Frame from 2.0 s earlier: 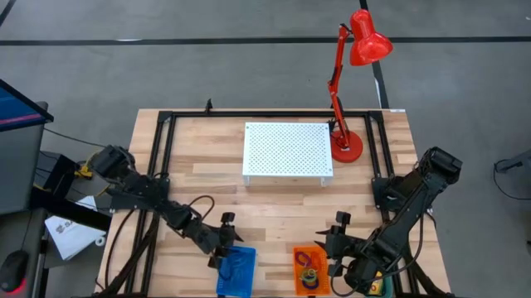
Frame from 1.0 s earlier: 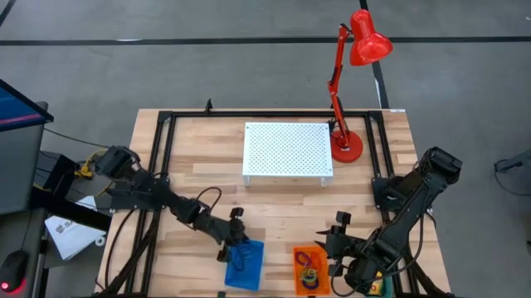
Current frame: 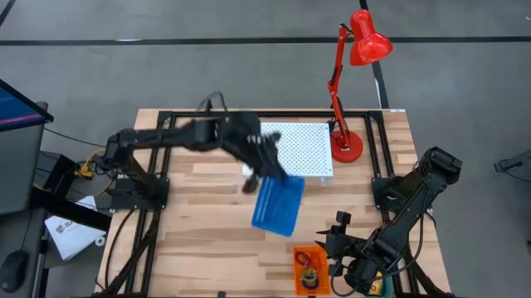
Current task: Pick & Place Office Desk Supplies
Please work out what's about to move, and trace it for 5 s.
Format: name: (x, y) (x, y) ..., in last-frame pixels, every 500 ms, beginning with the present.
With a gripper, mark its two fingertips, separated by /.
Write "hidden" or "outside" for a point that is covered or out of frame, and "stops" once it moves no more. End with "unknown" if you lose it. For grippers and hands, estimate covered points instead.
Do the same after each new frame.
blue plastic basket: (279, 204) (278, 173) (277, 142) (282, 144) (286, 144) (289, 145) stops
robot's left gripper: (288, 179)/(288, 179) (279, 128)/(279, 129) (281, 124)/(281, 124) (286, 129)/(286, 129) (290, 130)/(290, 131) (290, 129)/(290, 130) (292, 126)/(292, 130) (289, 108)/(290, 114) (268, 146)/(266, 153) (259, 234)/(254, 241) (285, 267)/(280, 274)
robot's right gripper: (316, 241)/(317, 233) (312, 238)/(314, 231) (306, 235)/(308, 228) (303, 229)/(306, 222) (303, 228)/(305, 222) (303, 229)/(305, 222) (303, 229)/(305, 223) (303, 229)/(306, 222) (319, 215)/(322, 208) (333, 207)/(338, 201) (333, 206)/(338, 201)

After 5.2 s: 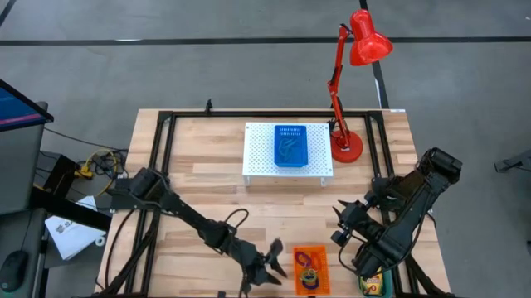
orange basket with rings: (311, 270) (311, 270) (311, 270) (311, 270) (312, 270) (313, 269) (313, 263) (313, 256) (309, 253) stops
robot's left gripper: (288, 277)/(283, 283) (287, 281)/(281, 286) (291, 266)/(286, 271) (295, 272)/(289, 277) (300, 270)/(294, 275) (301, 268)/(295, 273) (302, 266)/(299, 269) (301, 268)/(301, 268) (297, 263)/(297, 263) (299, 261)/(294, 265) (301, 253)/(296, 259)

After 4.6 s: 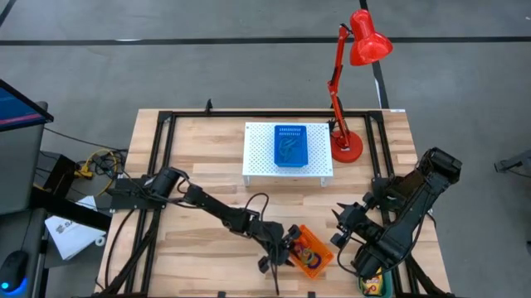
orange basket with rings: (308, 252) (308, 252) (308, 252) (308, 252) (308, 252) (308, 252) (309, 252) (303, 251) (297, 251) (287, 236) (273, 200)
robot's left gripper: (300, 261)/(294, 267) (302, 244)/(298, 251) (280, 208)/(281, 216) (286, 225)/(286, 232) (291, 225)/(292, 231) (291, 230)/(292, 236) (292, 234)/(293, 240) (294, 235)/(294, 238) (295, 231)/(295, 231) (283, 224)/(283, 224) (264, 188)/(264, 188)

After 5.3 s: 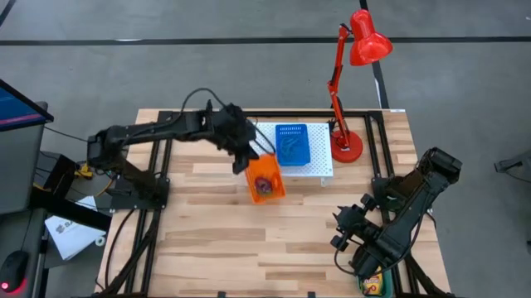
orange basket with rings: (265, 178) (258, 161) (256, 147) (258, 147) (258, 145) (258, 145) (258, 145) (261, 144) stops
robot's left gripper: (258, 158)/(258, 158) (250, 141)/(250, 141) (247, 130)/(247, 130) (251, 129)/(251, 129) (255, 121)/(256, 124) (238, 134)/(238, 134) (240, 139)/(240, 139) (246, 134)/(246, 134) (244, 129)/(244, 129) (241, 129)/(241, 129) (237, 136)/(237, 136)
robot's right gripper: (334, 213)/(338, 207) (333, 212)/(337, 207) (332, 212)/(336, 206) (328, 210)/(332, 204) (326, 208)/(331, 203) (326, 209)/(330, 203) (325, 208)/(330, 203) (325, 209)/(329, 203) (325, 209)/(329, 203) (322, 190)/(327, 186) (328, 150)/(334, 147)

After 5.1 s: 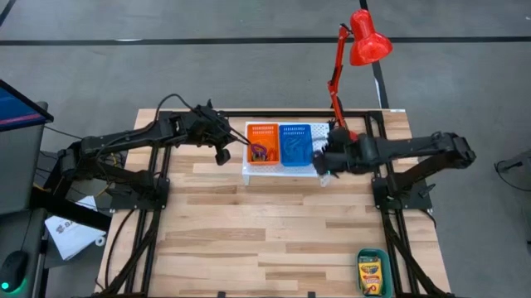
robot's left gripper: (236, 138)/(236, 138) (236, 140)/(236, 140) (236, 141)/(236, 141) (236, 141)/(236, 141) (235, 140)/(235, 140) (225, 161)/(225, 161) (225, 185)/(225, 185) (227, 191)/(227, 191) stops
robot's right gripper: (326, 145)/(332, 143) (316, 137)/(322, 135) (310, 142)/(315, 140) (310, 146)/(316, 143) (324, 149)/(330, 147) (329, 196)/(334, 193) (352, 250)/(357, 246) (370, 268)/(377, 265) (359, 279)/(365, 277) (355, 279)/(361, 277) (353, 279)/(359, 277)

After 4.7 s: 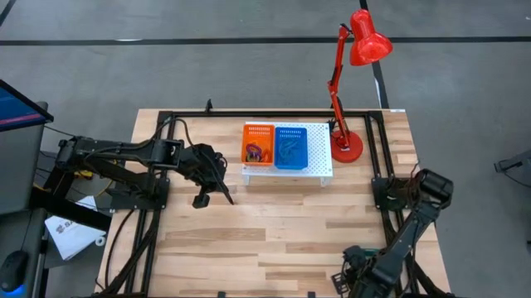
robot's right gripper: (352, 278)/(358, 276) (353, 279)/(359, 277) (358, 276)/(364, 273) (359, 274)/(365, 272) (358, 273)/(365, 271) (360, 272)/(368, 269) (358, 272)/(366, 270) (358, 276)/(366, 273) (355, 279)/(362, 276) (359, 276)/(360, 275) (356, 268)/(356, 268)

